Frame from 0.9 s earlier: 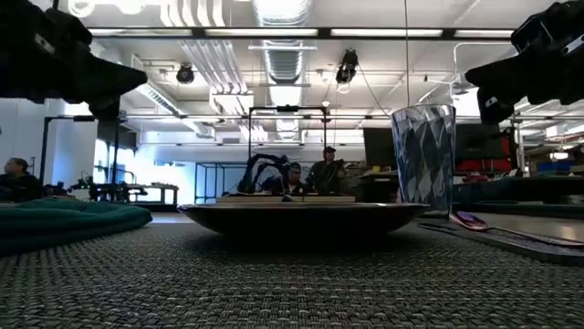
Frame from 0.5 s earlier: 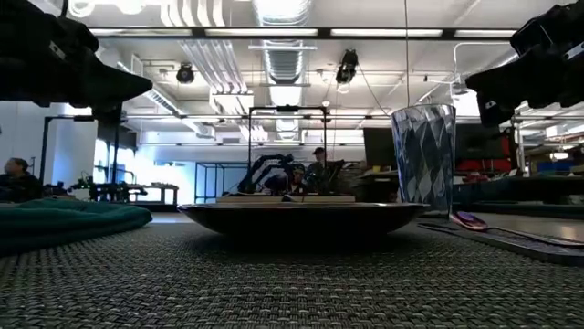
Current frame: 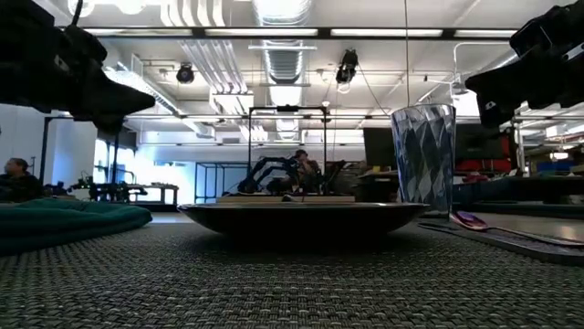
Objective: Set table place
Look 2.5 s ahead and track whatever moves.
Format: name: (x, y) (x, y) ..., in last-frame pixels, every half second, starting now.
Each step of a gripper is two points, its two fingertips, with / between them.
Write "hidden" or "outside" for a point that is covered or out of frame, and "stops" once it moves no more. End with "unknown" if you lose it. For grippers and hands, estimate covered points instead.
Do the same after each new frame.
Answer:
left gripper: (154, 100)/(154, 102) (156, 116)/(156, 119) (156, 126)/(155, 129) (156, 133)/(155, 136) stops

